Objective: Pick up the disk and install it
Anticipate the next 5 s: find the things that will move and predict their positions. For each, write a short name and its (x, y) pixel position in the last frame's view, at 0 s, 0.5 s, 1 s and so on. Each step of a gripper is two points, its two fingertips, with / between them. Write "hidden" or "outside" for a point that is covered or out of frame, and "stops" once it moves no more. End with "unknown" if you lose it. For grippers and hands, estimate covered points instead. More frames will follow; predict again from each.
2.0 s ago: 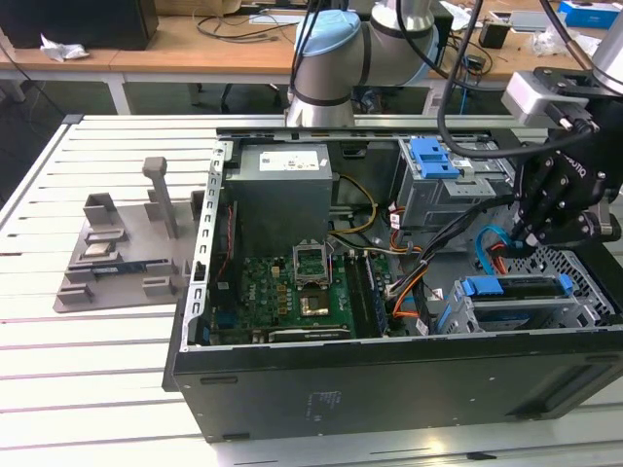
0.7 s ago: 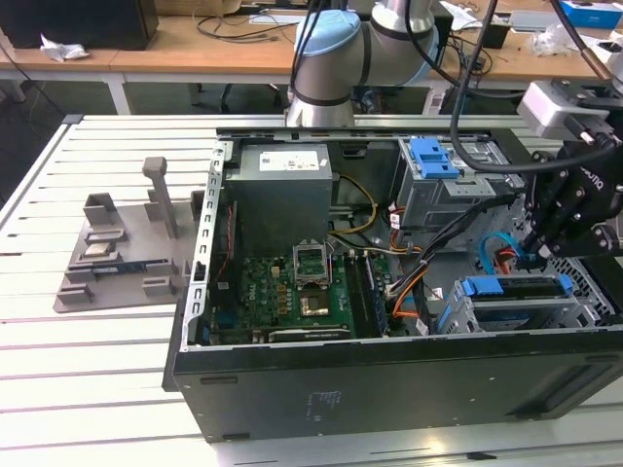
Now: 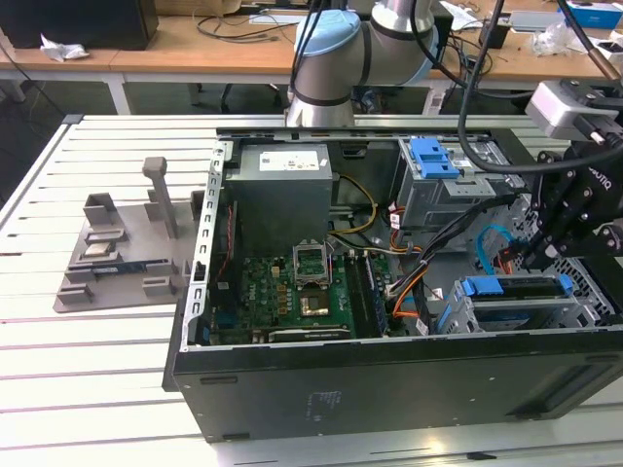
gripper: (531, 261)/(534, 266) (531, 261)/(534, 266) (534, 263)/(537, 269) (539, 272)/(542, 277) stops

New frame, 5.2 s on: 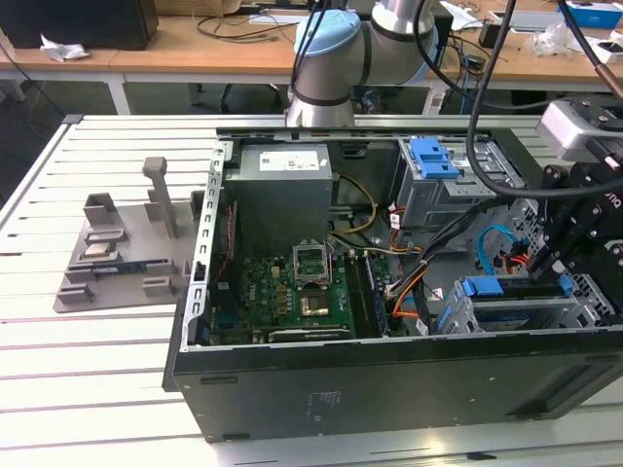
gripper: (536, 275)/(539, 280) (534, 275)/(537, 281) (538, 275)/(541, 280) (535, 276)/(538, 282) (533, 279)/(536, 284) (533, 279)/(536, 285) (534, 272)/(540, 283) (544, 254)/(547, 259) (549, 243)/(550, 243) (554, 234)/(554, 234) (560, 225)/(561, 226)

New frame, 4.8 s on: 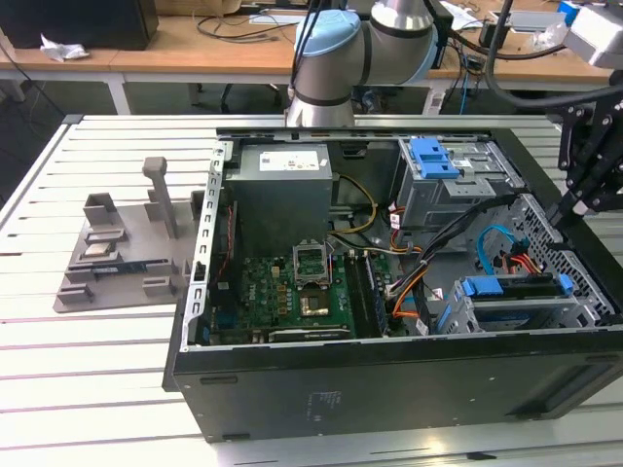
gripper: (557, 230)/(557, 230) (565, 219)/(565, 220) (566, 217)/(567, 217) (566, 217)/(567, 217) (566, 217)/(567, 217) (566, 217)/(567, 217) (557, 207)/(571, 227) (543, 210)/(556, 230) (526, 222)/(538, 242) (518, 232)/(531, 252) (513, 240)/(527, 260)

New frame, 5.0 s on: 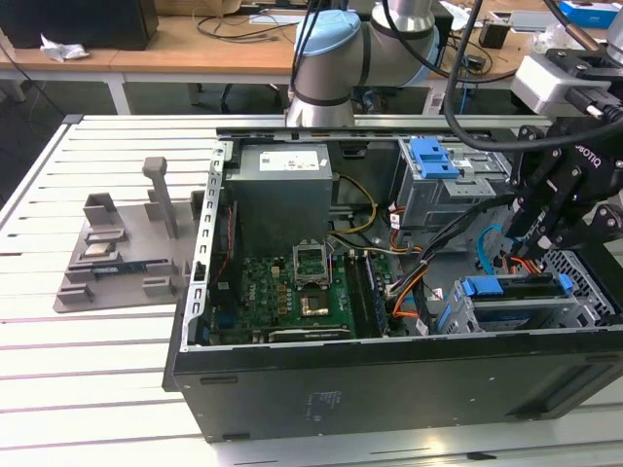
gripper: (513, 240)/(527, 260) (516, 244)/(523, 255) (518, 248)/(521, 252) (518, 248)/(521, 252) (514, 254)/(517, 258) (514, 261)/(517, 266) (518, 269)/(520, 273) (525, 274)/(528, 279) (523, 273)/(526, 278) stops

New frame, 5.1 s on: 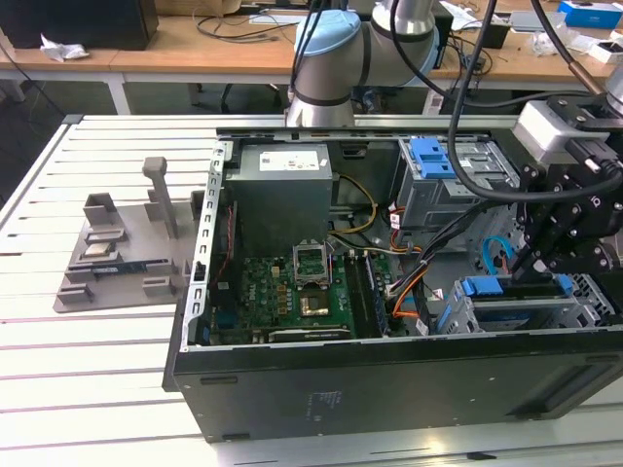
gripper: (519, 274)/(522, 279) (518, 274)/(521, 279) (519, 275)/(522, 279) (520, 274)/(522, 279) (520, 274)/(523, 278) (519, 276)/(522, 281) (519, 276)/(522, 282) (521, 265)/(528, 276) (532, 253)/(532, 253) (537, 241)/(538, 242) (538, 241)/(538, 241)

